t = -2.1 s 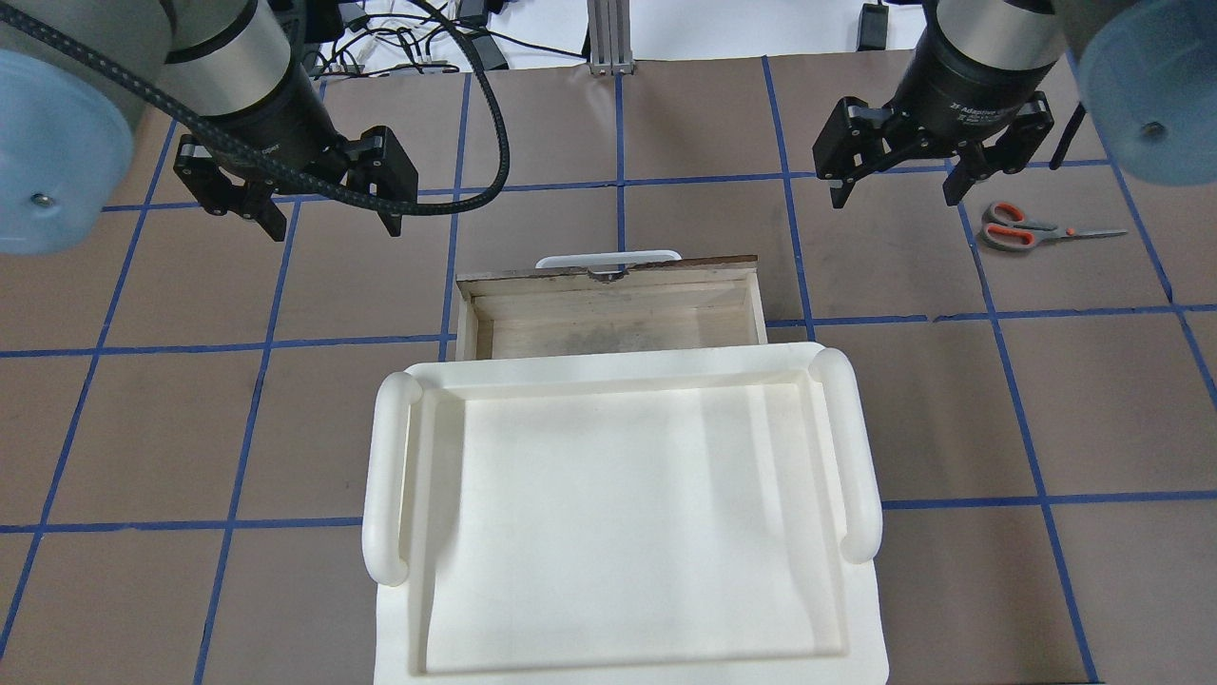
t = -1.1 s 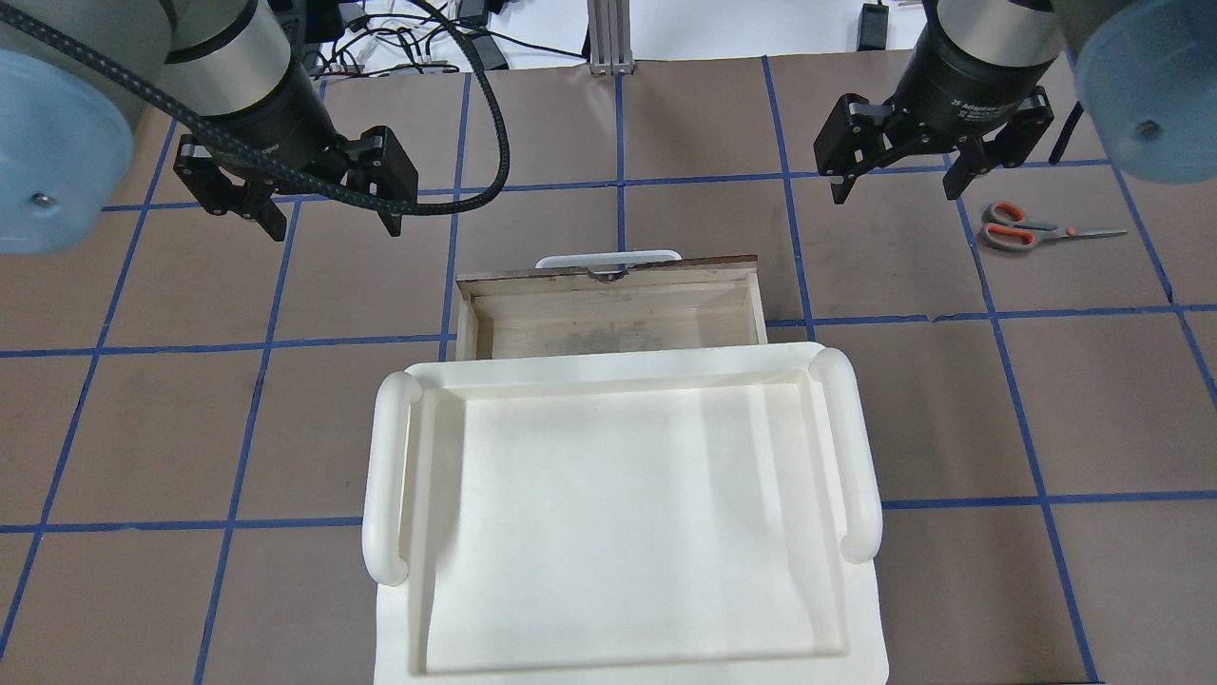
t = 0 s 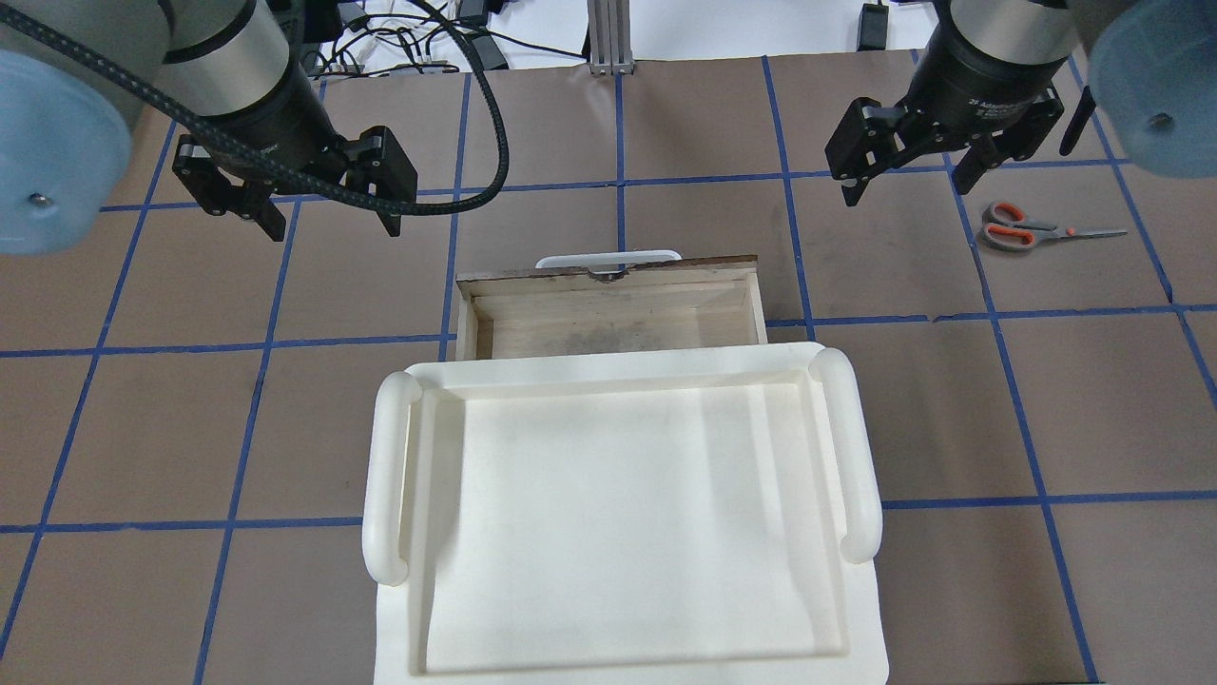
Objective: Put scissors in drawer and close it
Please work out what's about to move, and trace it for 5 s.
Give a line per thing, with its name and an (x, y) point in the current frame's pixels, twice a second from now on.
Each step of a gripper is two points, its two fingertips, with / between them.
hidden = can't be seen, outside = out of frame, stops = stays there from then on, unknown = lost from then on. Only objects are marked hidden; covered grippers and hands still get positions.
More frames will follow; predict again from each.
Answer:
robot's right gripper: (854, 195)/(956, 184) (898, 189)/(996, 169) (969, 182)/(1058, 148) (1041, 177)/(1108, 126) (1085, 189)/(1123, 130) (1084, 213)/(1103, 156) (1076, 218)/(1081, 161) (1073, 219)/(1069, 163) (1066, 233)/(1060, 179) (1061, 242)/(1055, 190) (1066, 242)/(1060, 198)

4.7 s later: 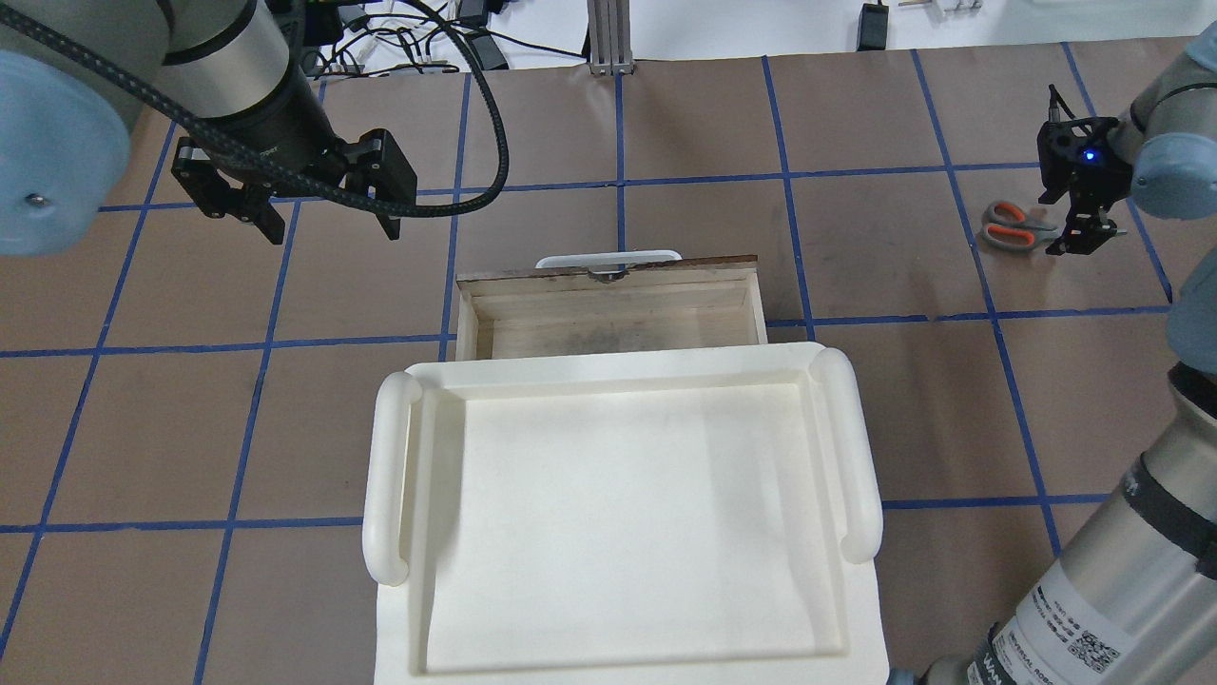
orange and grey scissors: (1040, 228) (1042, 226) (1043, 221) (1031, 173) (923, 179) (813, 189) (726, 236) (638, 283) (601, 310) (604, 325) (616, 339)
robot's right gripper: (1062, 242)/(1056, 192) (1066, 238)/(1062, 211) (1072, 223)/(1069, 207) (1060, 184)/(1055, 166) (960, 172)/(955, 152) (817, 207)/(813, 187) (714, 254)/(711, 233) (641, 297)/(637, 276) (631, 317)/(627, 296) (632, 332)/(629, 311) (629, 339)/(625, 295)

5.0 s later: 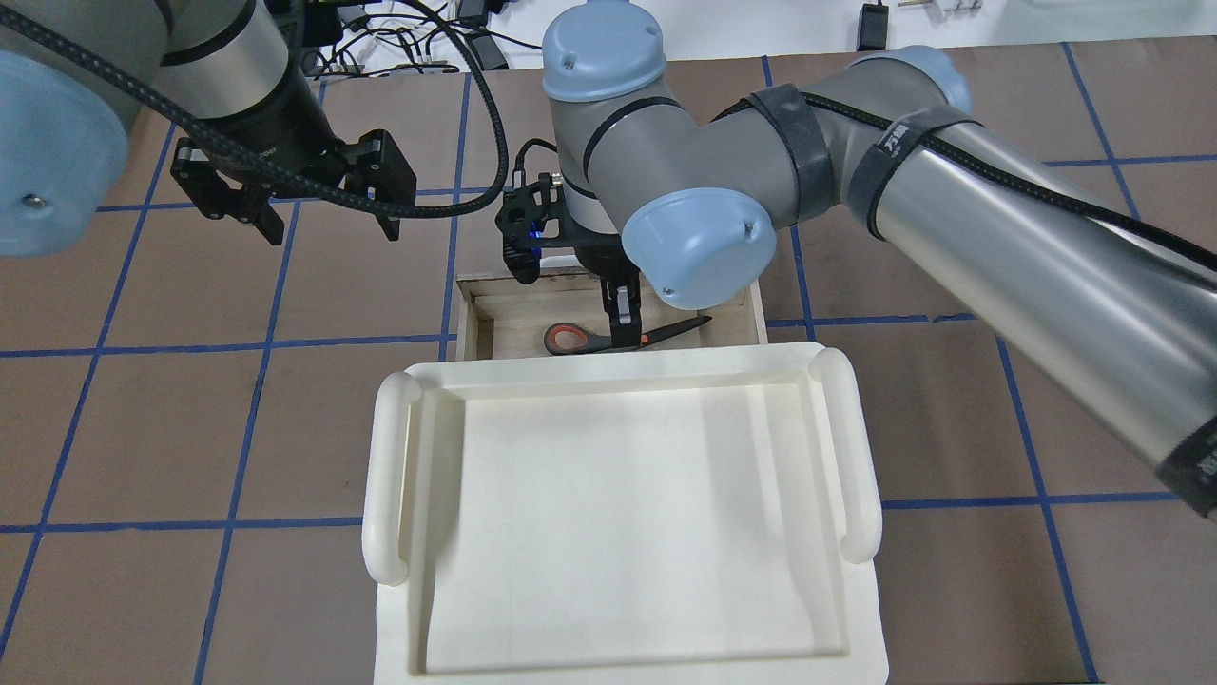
robot's left gripper: (284, 235)/(390, 231) (284, 235)/(390, 231) (284, 235)/(390, 230) (284, 236)/(390, 231) (283, 236)/(390, 232) (320, 236)/(421, 221) (389, 184)/(480, 169) (471, 160)/(554, 147) (534, 185)/(609, 175) (556, 206)/(627, 206) (555, 233)/(625, 235)
robot's right gripper: (629, 339)/(625, 300) (629, 306)/(651, 235) (676, 229)/(746, 183) (786, 173)/(874, 154) (828, 175)/(925, 173) (842, 175)/(945, 173) (847, 173)/(953, 170) stops

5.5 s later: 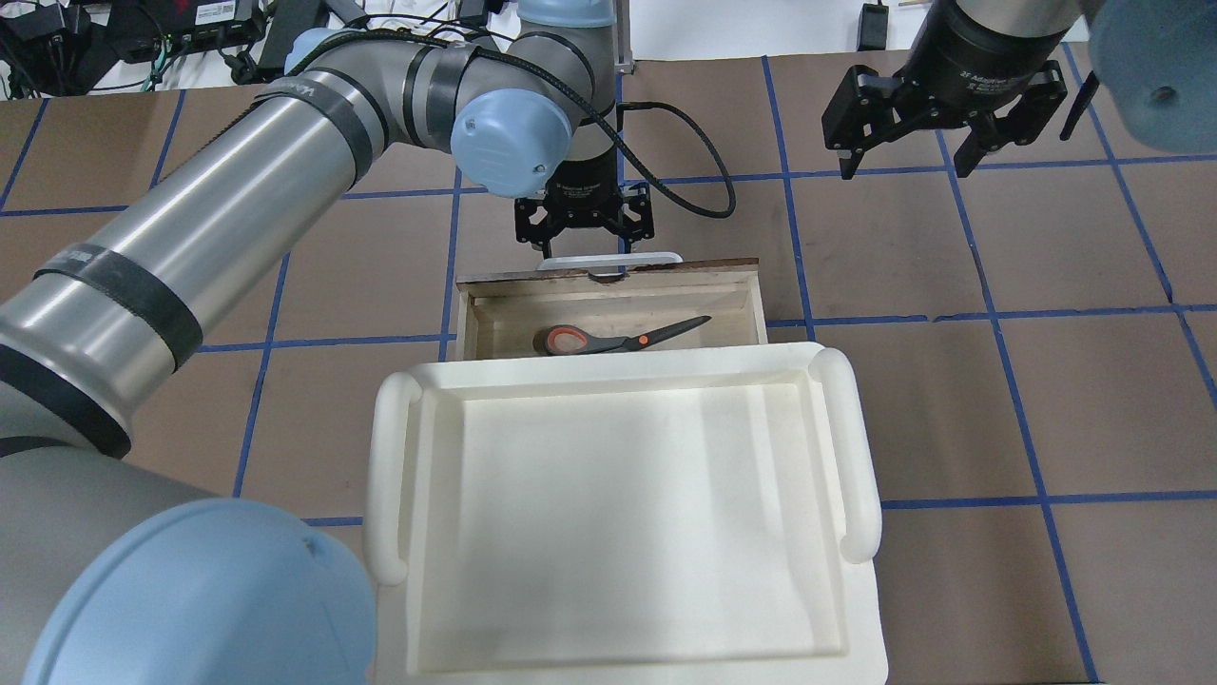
wooden drawer with white handle: (610, 333) (612, 344) (612, 346) (612, 362) (612, 378) (612, 384) (612, 387) hidden hidden hidden hidden
robot's left gripper: (549, 257)/(622, 255) (542, 256)/(619, 250) (543, 229)/(616, 225) (563, 264)/(634, 263) (566, 290)/(644, 289) (562, 275)/(638, 274) (558, 311)/(637, 310) (552, 385)/(634, 383) (548, 391)/(632, 387) (538, 310)/(625, 300) (406, 214)/(507, 210)

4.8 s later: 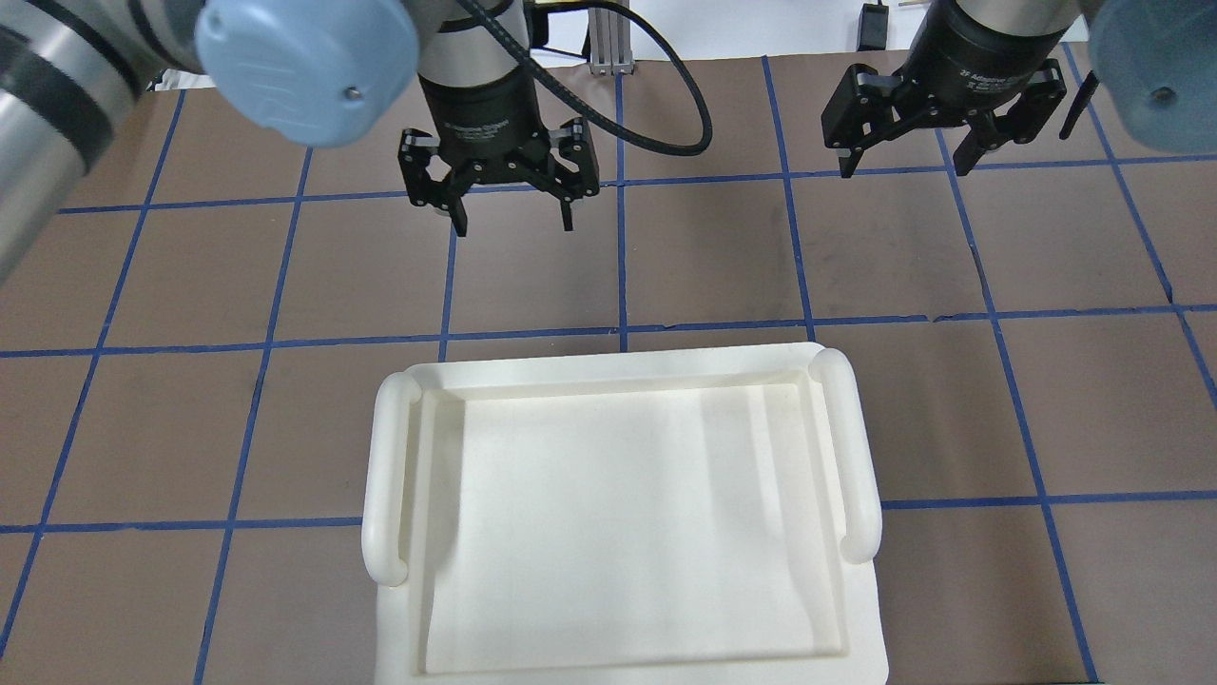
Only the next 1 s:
robot's left gripper: (470, 234)/(566, 227) (323, 210)/(427, 207) (297, 192)/(400, 187)

